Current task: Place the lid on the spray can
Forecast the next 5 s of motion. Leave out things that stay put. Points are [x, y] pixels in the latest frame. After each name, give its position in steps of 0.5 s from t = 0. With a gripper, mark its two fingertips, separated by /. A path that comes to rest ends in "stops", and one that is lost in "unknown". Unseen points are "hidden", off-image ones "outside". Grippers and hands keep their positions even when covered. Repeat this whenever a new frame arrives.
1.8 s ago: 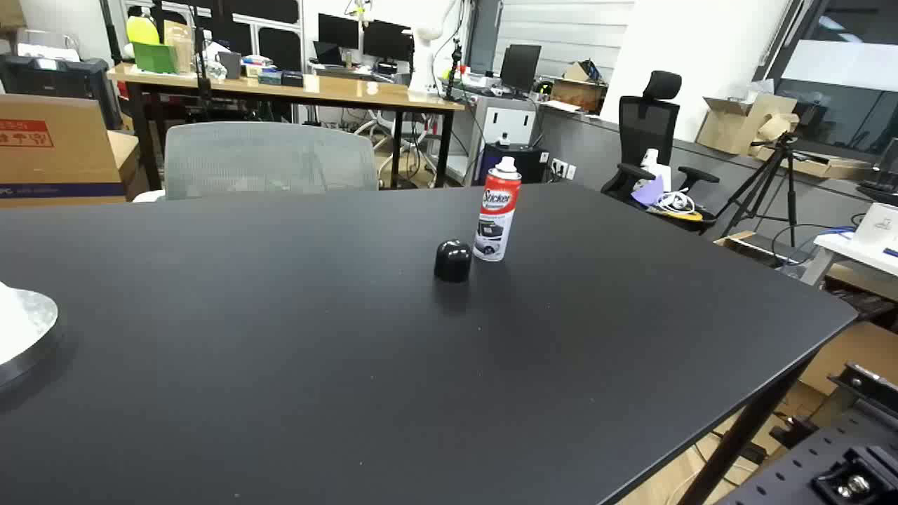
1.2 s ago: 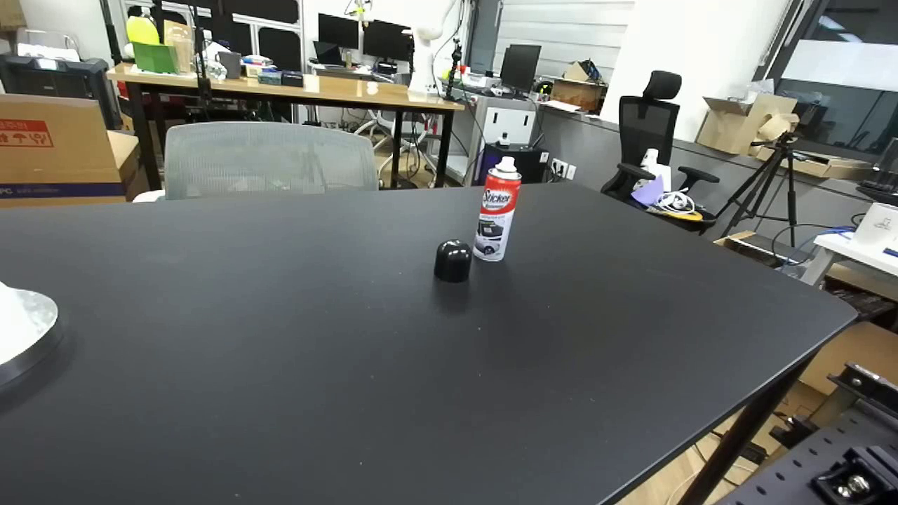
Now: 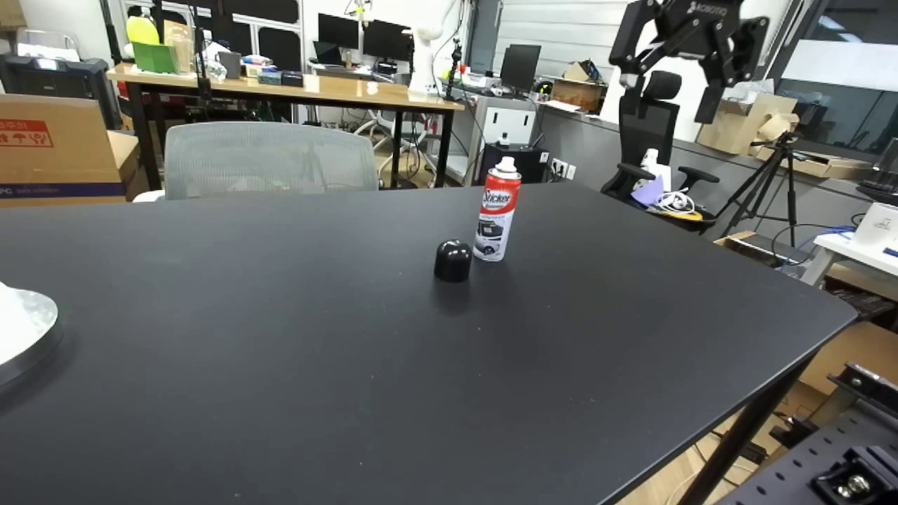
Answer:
black spray can lid: [453, 261] [453, 261] [453, 261] [453, 261] [453, 261] [453, 261] [453, 261] [451, 261] [439, 262] [440, 219] [450, 149]
gripper: [699, 122]/[630, 115] [604, 168]/[545, 165] [538, 197]/[480, 190] [537, 205]/[480, 200] [516, 235]/[458, 236] [506, 235]/[452, 240] [483, 237]/[430, 242] [465, 249]/[418, 251] [455, 254]/[421, 254] [457, 214]/[422, 213] [467, 144]/[430, 140]

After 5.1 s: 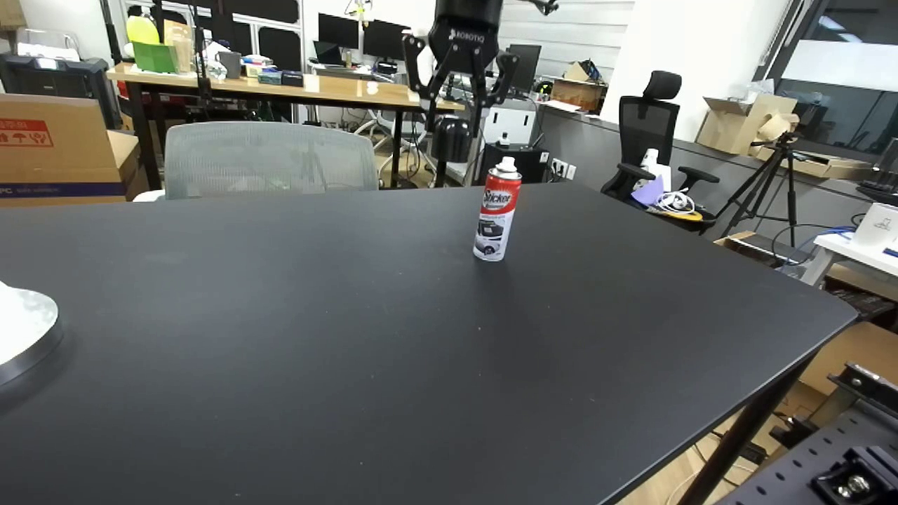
black spray can lid: [452, 139] [494, 79] [512, 87] [551, 105] [531, 126] [513, 134] [511, 141] [509, 148] [509, 153] stops
gripper: [470, 133]/[432, 129] [514, 77]/[475, 72] [531, 85]/[493, 81] [570, 101]/[535, 99] [548, 122]/[514, 118] [529, 130]/[496, 126] [526, 138]/[493, 133] [526, 144]/[494, 140] [527, 148]/[494, 144] stops

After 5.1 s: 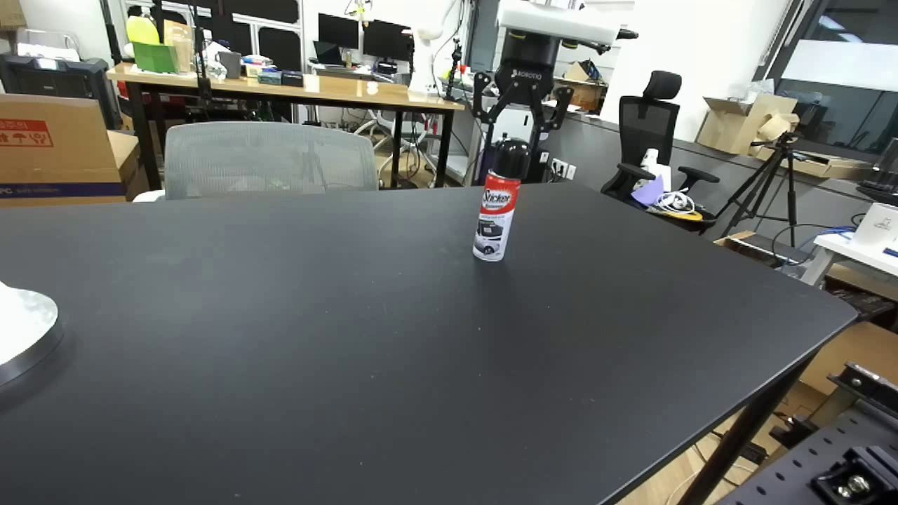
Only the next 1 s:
gripper: [530, 155]/[490, 150] [534, 151]/[479, 143] [528, 139]/[473, 132]

